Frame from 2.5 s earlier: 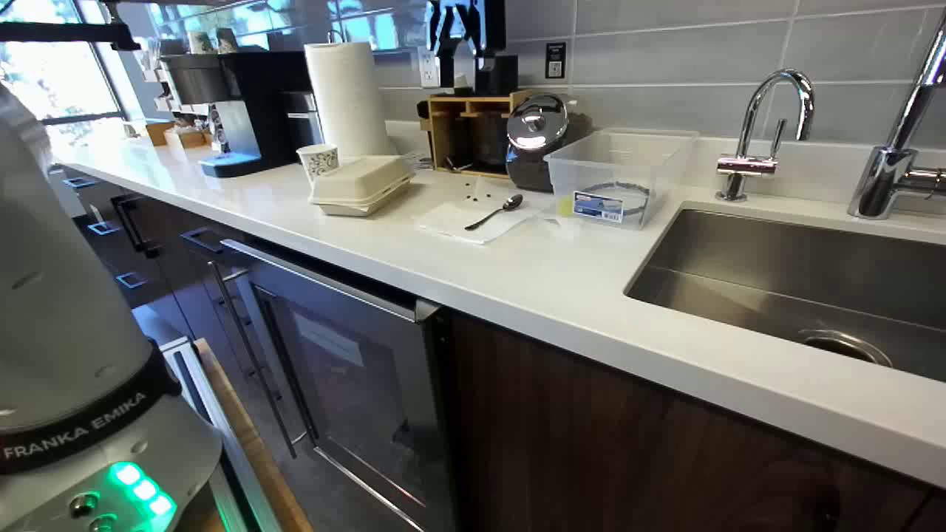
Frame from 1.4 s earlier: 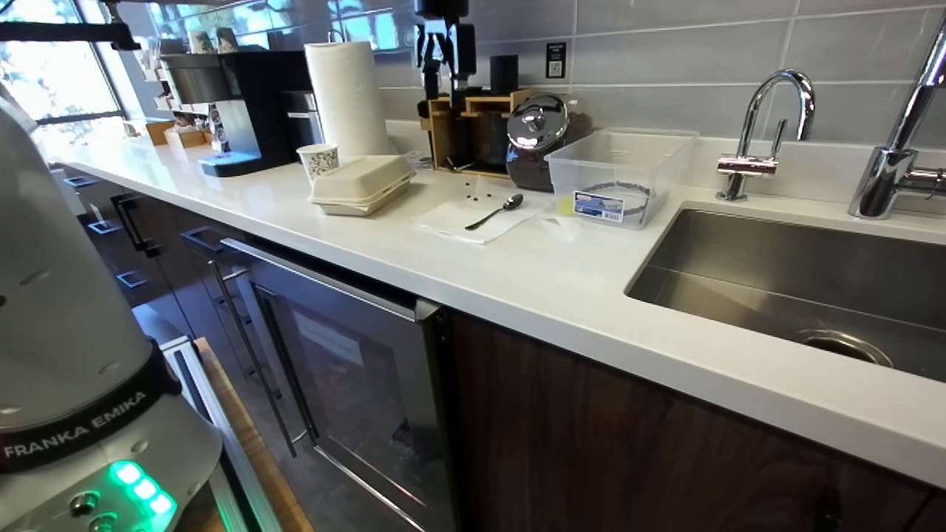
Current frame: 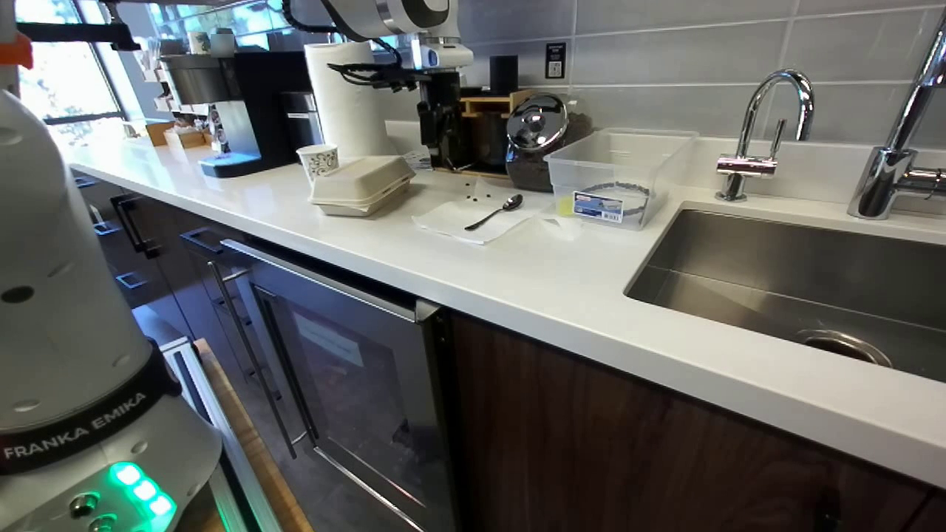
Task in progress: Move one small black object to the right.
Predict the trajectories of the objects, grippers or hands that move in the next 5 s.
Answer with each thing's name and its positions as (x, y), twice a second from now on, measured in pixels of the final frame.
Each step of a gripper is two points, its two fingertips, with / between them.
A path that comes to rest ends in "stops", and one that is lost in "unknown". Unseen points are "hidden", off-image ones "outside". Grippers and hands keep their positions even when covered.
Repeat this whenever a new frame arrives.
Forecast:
gripper: (440, 166)/(455, 158) (443, 167)/(459, 158) (450, 182)/(467, 172) (454, 189)/(469, 180) (461, 193)/(472, 186) (464, 196)/(473, 189) stops

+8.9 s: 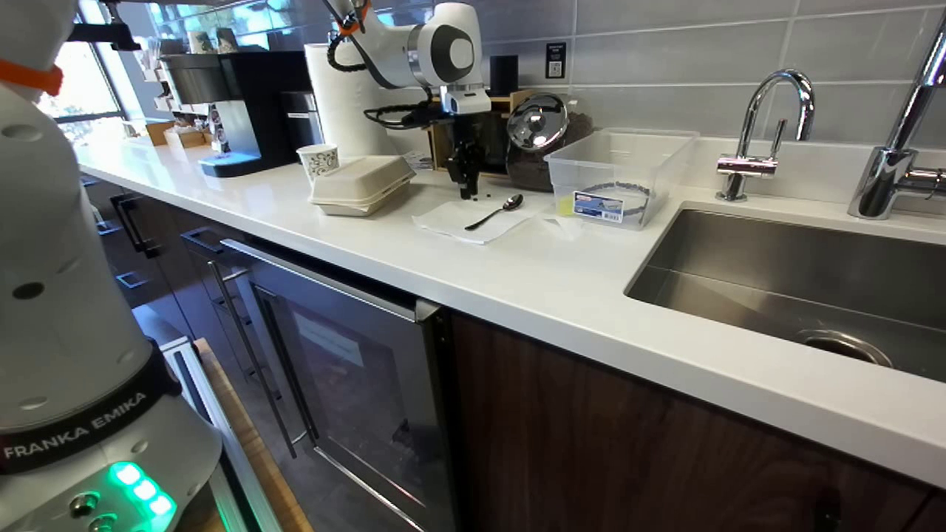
gripper: (467, 197)/(474, 193) (468, 198)/(473, 195) (469, 197)/(472, 196) (469, 197)/(471, 196) (469, 197)/(471, 196) (469, 197)/(471, 196) (469, 197)/(471, 195) (467, 189)/(469, 188) (475, 179)/(477, 177) (489, 187)/(491, 186) (487, 197)/(495, 193)

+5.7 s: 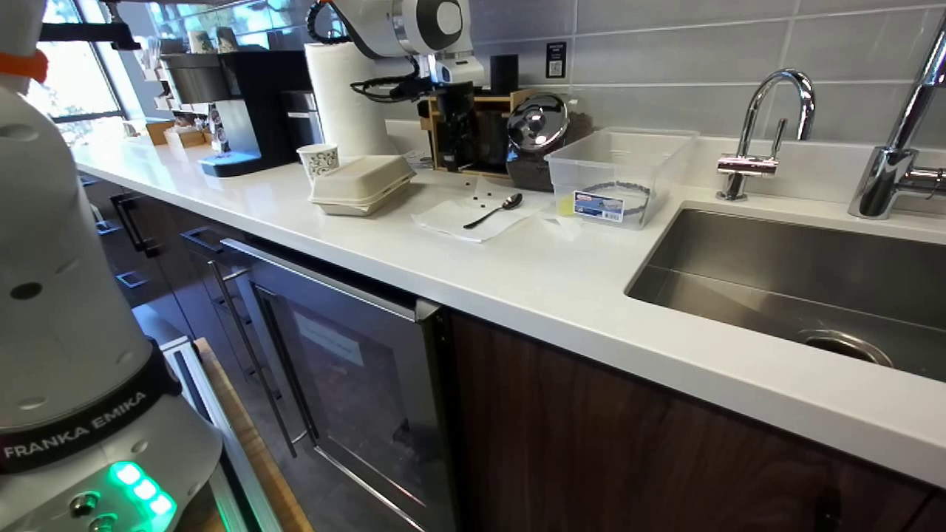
gripper: (455, 171)/(471, 159) (460, 173)/(467, 161) (461, 180)/(464, 171) (458, 179)/(460, 174) (466, 179)/(466, 174) (466, 181)/(467, 178) stops

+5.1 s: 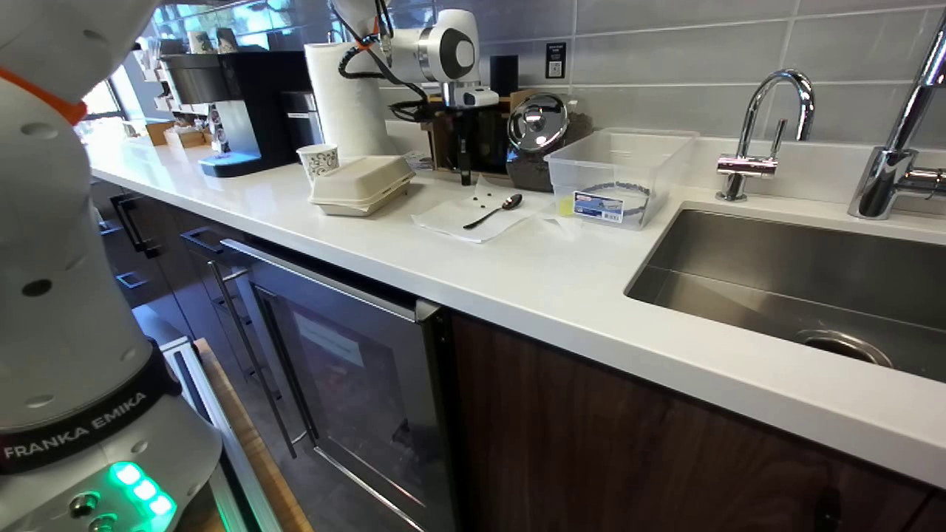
gripper: (468, 183)/(468, 183) (467, 185)/(467, 182) (465, 179)/(466, 172) (461, 175)/(461, 168) (446, 154)/(442, 147) (443, 127)/(430, 125) stops

